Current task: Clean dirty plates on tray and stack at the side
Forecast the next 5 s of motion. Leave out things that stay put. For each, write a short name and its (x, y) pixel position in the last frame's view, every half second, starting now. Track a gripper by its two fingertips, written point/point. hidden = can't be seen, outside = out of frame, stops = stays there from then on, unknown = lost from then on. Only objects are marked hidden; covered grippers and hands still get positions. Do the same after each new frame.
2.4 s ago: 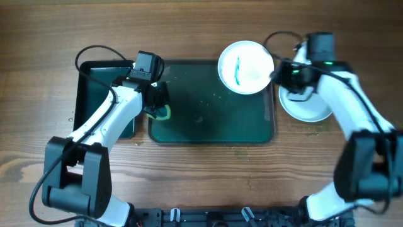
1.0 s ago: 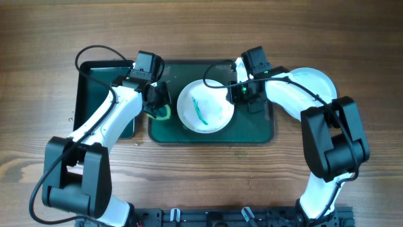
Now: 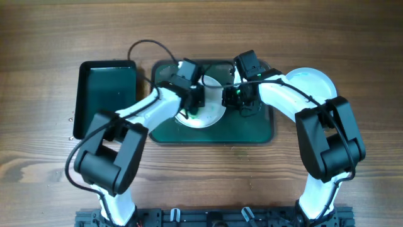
green and yellow sponge: (191, 105) (194, 98) (189, 101) (187, 106) (192, 105) (185, 99) (183, 103) (192, 100) (204, 109) (185, 99) (169, 103)
robot's left gripper: (195, 98)/(195, 98) (187, 89)/(187, 89) (197, 114)/(197, 114) (175, 101)/(176, 101) (196, 88)/(196, 88) (169, 96)/(170, 96) (208, 109)/(209, 109) (179, 94)/(179, 94) (209, 106)/(209, 106) (178, 95)/(178, 95) (168, 97)/(168, 97)
robot's right gripper: (224, 105)/(224, 105) (224, 105)/(224, 105) (221, 109)/(221, 109) (219, 110)/(220, 110) (219, 110)/(219, 110) (217, 110)/(218, 110) (222, 109)/(222, 109) stops

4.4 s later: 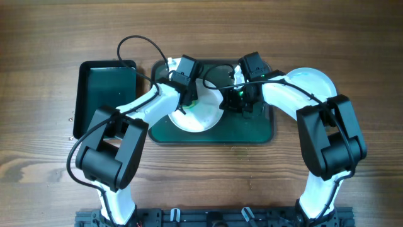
white plate: (195, 105) (196, 107) (215, 99) (234, 86) (247, 73) (253, 82) (281, 88) (308, 95) stops
green and yellow sponge: (189, 97) (171, 105) (166, 101) (166, 101) (166, 101) (166, 101) (162, 99) (154, 97) (115, 92) (110, 97) (110, 98)
robot's left gripper: (180, 91)/(180, 91) (171, 100)/(172, 100) (167, 95)/(168, 95) (168, 95)/(168, 95) (168, 95)/(168, 95) (168, 95)/(168, 95) (168, 95)/(168, 95) (156, 91)/(156, 91) (102, 96)/(120, 92) (87, 83)/(116, 73) (87, 83)/(116, 73)
robot's right gripper: (221, 108)/(222, 108) (221, 109)/(222, 109) (241, 103)/(241, 103) (264, 89)/(265, 89) (264, 76)/(264, 76) (259, 92)/(259, 92) (335, 106)/(335, 106) (313, 105)/(328, 120) (301, 98)/(319, 112) (311, 109)/(337, 119) (303, 130)/(341, 126)

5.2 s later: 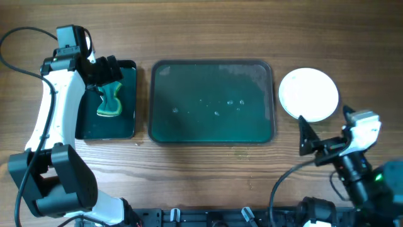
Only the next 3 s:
robot's left gripper: (87, 83)/(116, 73) (87, 83)/(116, 72) (87, 83)/(116, 72) (77, 65)/(108, 54) (102, 114)/(134, 112) (104, 122)/(136, 120) (104, 122)/(136, 120)
robot's right gripper: (302, 116)/(343, 106) (283, 119)/(318, 111) stops

